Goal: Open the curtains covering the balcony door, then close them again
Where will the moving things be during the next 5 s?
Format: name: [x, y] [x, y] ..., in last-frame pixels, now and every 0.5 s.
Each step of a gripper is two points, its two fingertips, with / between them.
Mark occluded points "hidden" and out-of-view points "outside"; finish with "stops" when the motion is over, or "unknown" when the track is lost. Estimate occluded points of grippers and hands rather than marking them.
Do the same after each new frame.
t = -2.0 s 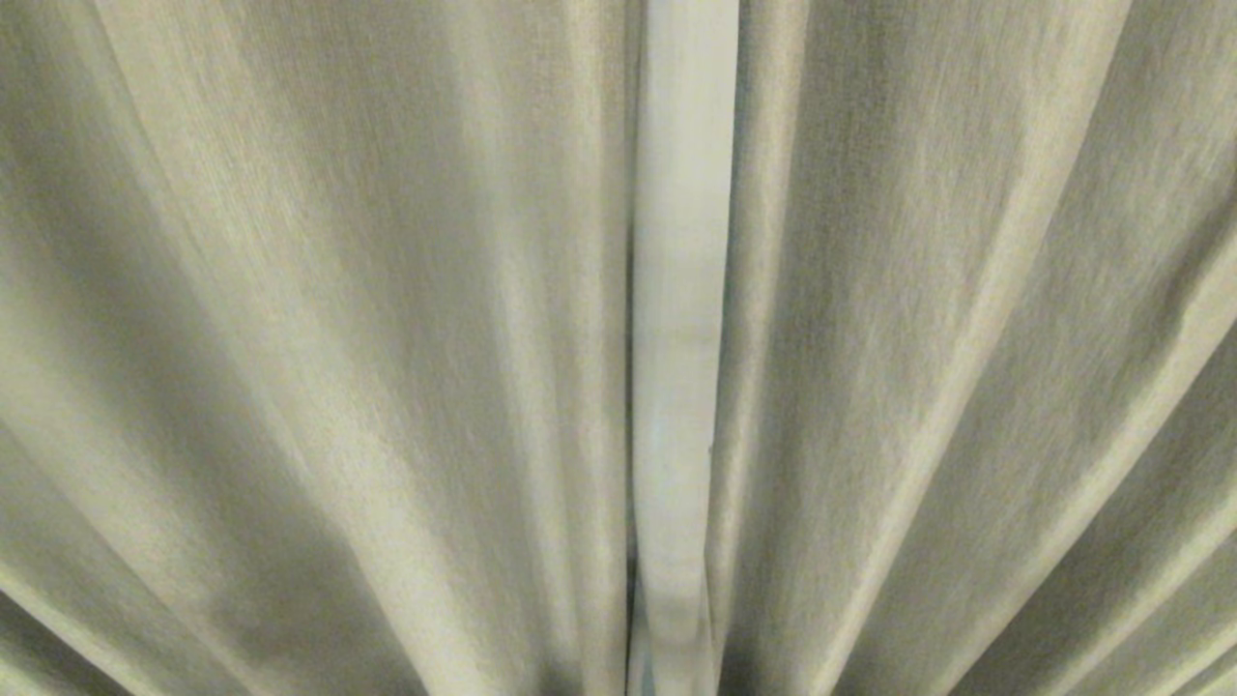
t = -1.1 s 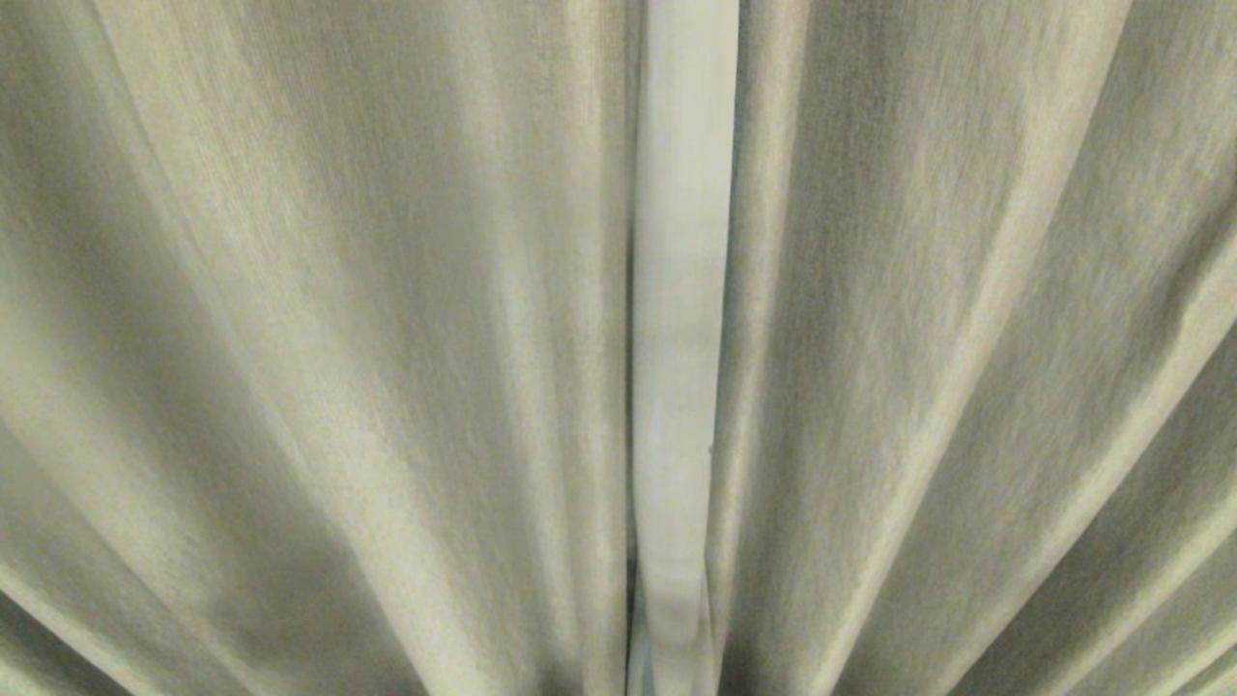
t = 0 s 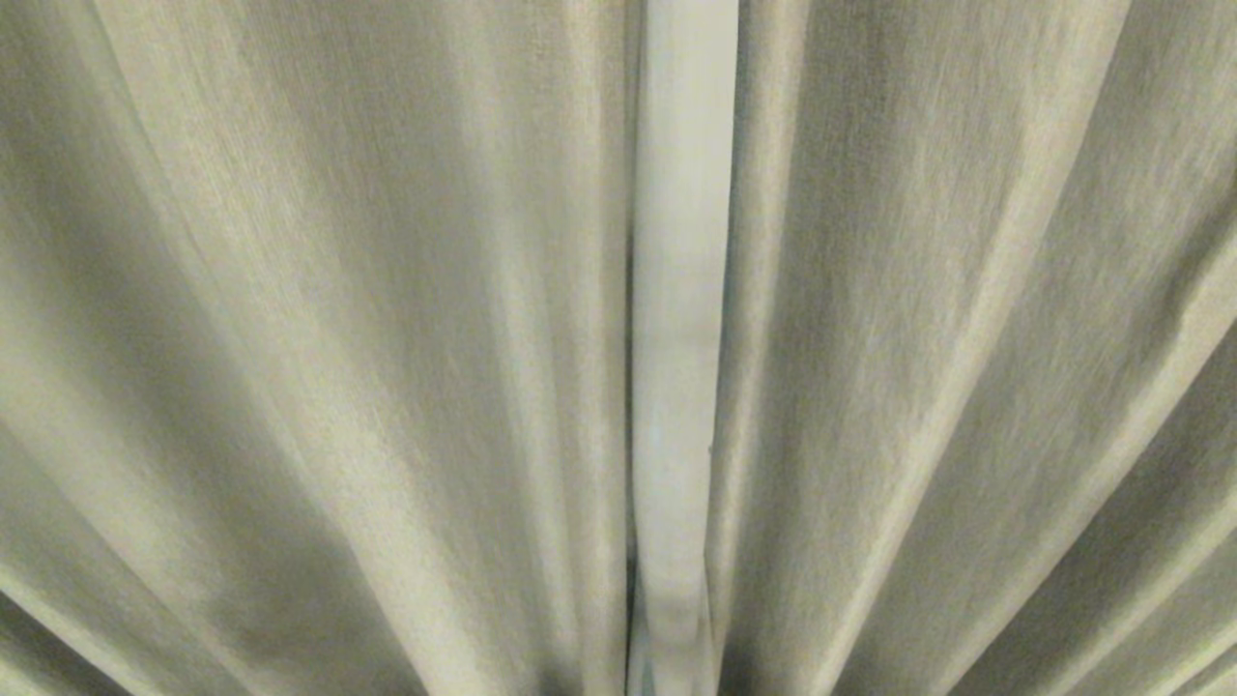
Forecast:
right gripper: outside outside outside outside [1160, 176]/[1171, 164] [1104, 176]/[1115, 163] [1080, 161]/[1092, 150] [1091, 144]/[1102, 134] [1102, 130]/[1113, 119] [1113, 115]/[1124, 103] [1188, 91]/[1198, 81]

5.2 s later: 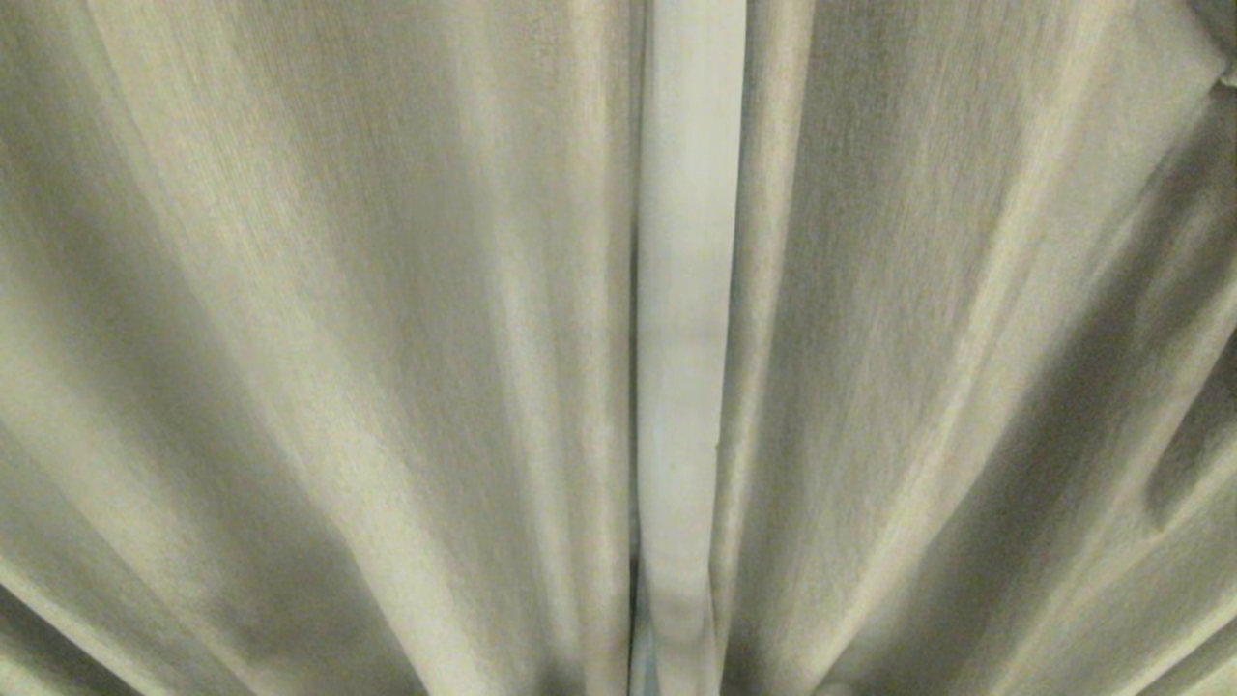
beige blackout curtain: [315, 348] [315, 348] [320, 348] [325, 347] [327, 346] [329, 346] [328, 346] [317, 349] [284, 364] [231, 389] [178, 414]
beige blackout curtain: [982, 352] [983, 352] [989, 353] [995, 354] [997, 354] [998, 354] [1007, 355] [1021, 360] [1032, 368] [1041, 378] [1049, 389]

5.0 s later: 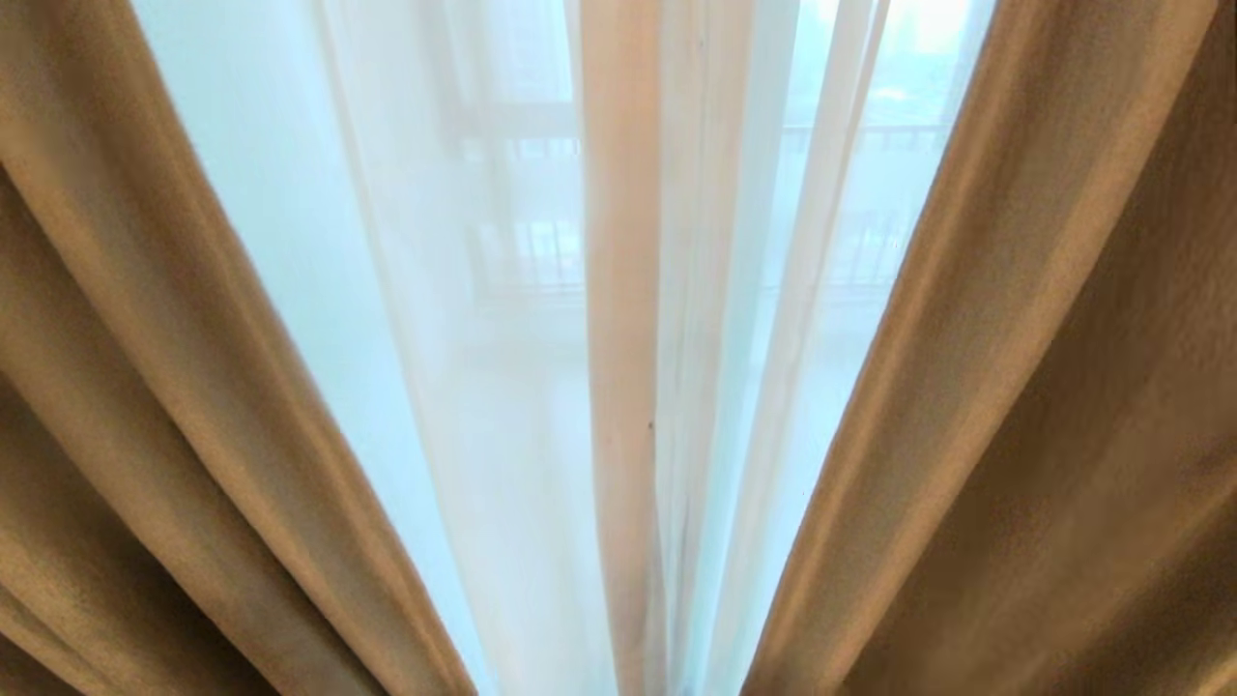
beige blackout curtain: [178, 414] [133, 483] [105, 555] [89, 595] [76, 617] [64, 639] [49, 656] [31, 668] [15, 679] stops
beige blackout curtain: [1049, 389] [1080, 415] [1111, 467] [1132, 531] [1146, 570] [1161, 608] [1175, 635] [1188, 650] [1198, 662] stops

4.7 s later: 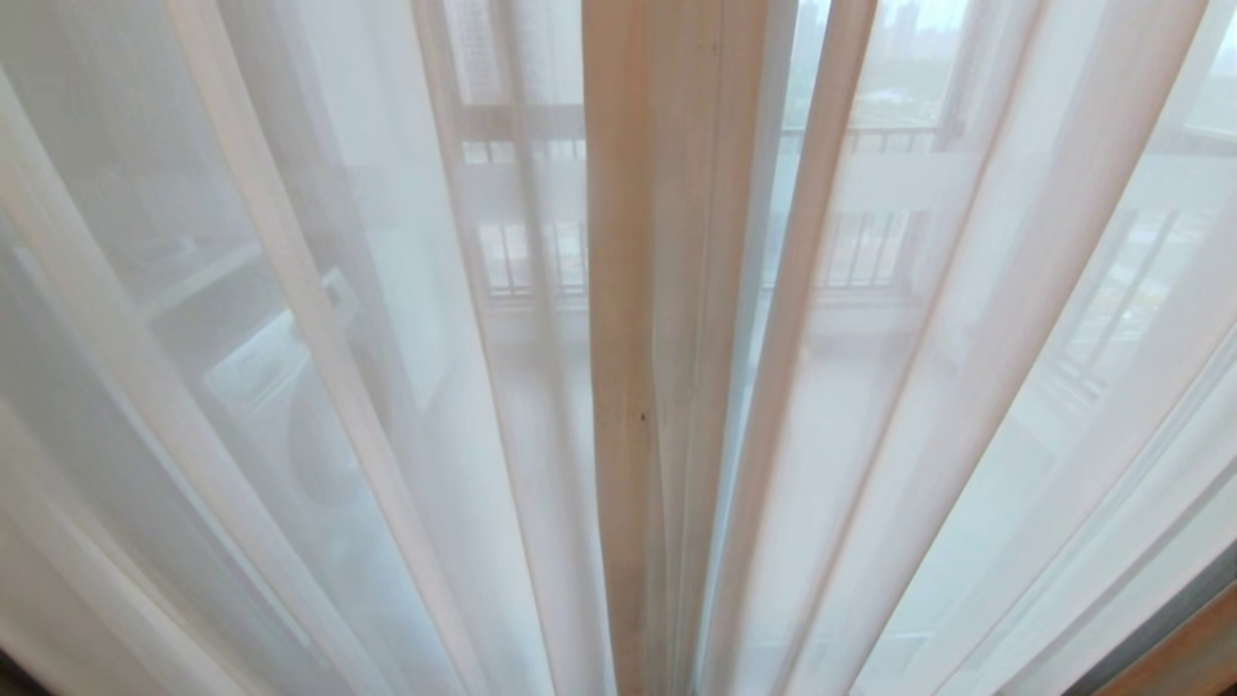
beige blackout curtain: [15, 681] [19, 677] [24, 672] [29, 669] stops
beige blackout curtain: [1189, 657] [1198, 665] [1204, 671] stops

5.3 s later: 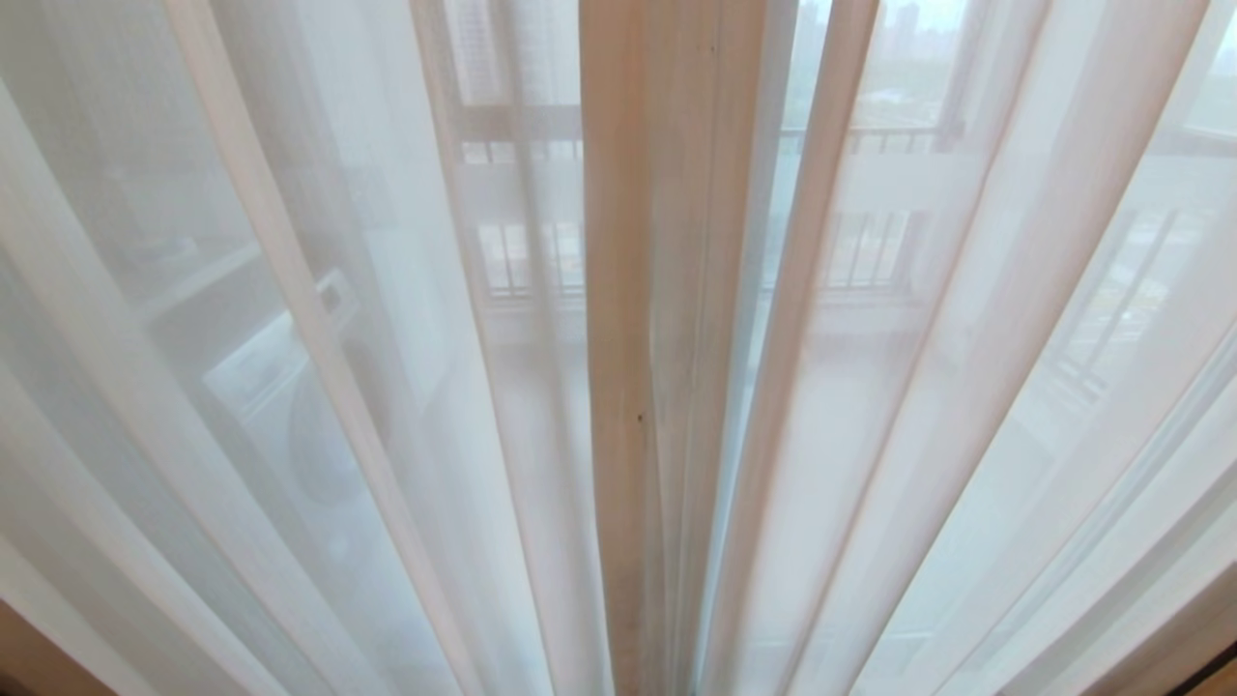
left gripper: outside outside outside [466, 217]/[475, 229] [504, 222]/[514, 232] [516, 231]/[543, 246] [477, 205]/[588, 247] [502, 186]/[651, 229] [527, 157]/[687, 187] [550, 118]/[696, 125] [544, 95]/[669, 95]

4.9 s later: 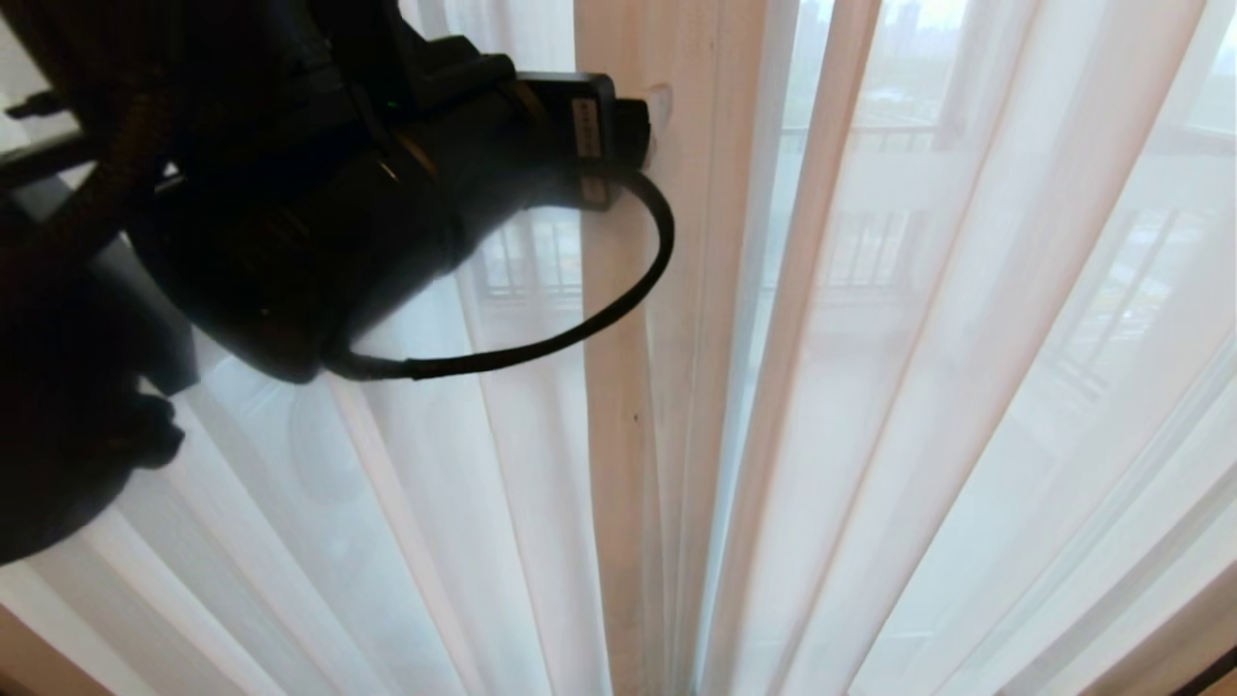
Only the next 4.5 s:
white sheer curtain: [340, 344] [337, 344] [331, 346] [325, 348] [311, 354] [271, 365] [230, 372] [216, 375] stops
left gripper: [539, 97]/[667, 97] [572, 82]/[683, 82] [562, 70]/[638, 70] [549, 59]/[589, 59] [498, 47]/[512, 47] [345, 50]/[358, 50] [204, 64]/[218, 64] [149, 75]/[163, 75] [147, 83]/[160, 83] [144, 92]/[157, 92]

